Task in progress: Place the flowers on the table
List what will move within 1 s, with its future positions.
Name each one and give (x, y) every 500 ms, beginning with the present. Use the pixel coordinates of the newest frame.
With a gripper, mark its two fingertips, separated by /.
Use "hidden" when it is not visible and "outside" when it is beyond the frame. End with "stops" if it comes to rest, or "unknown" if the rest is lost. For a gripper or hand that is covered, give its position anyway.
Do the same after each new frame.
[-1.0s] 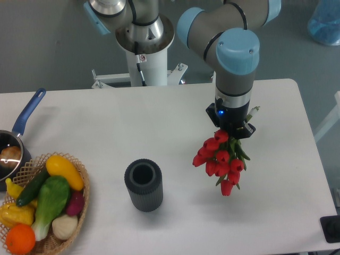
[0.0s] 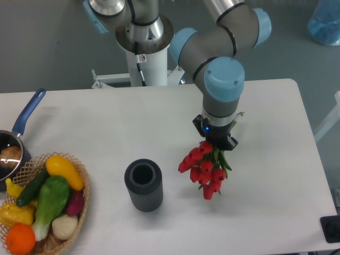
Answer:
red tulip bouquet: (208, 163) (194, 170) (194, 170)
black robot gripper: (214, 144)/(222, 149) (202, 144)/(216, 154) (203, 144)/(232, 164)

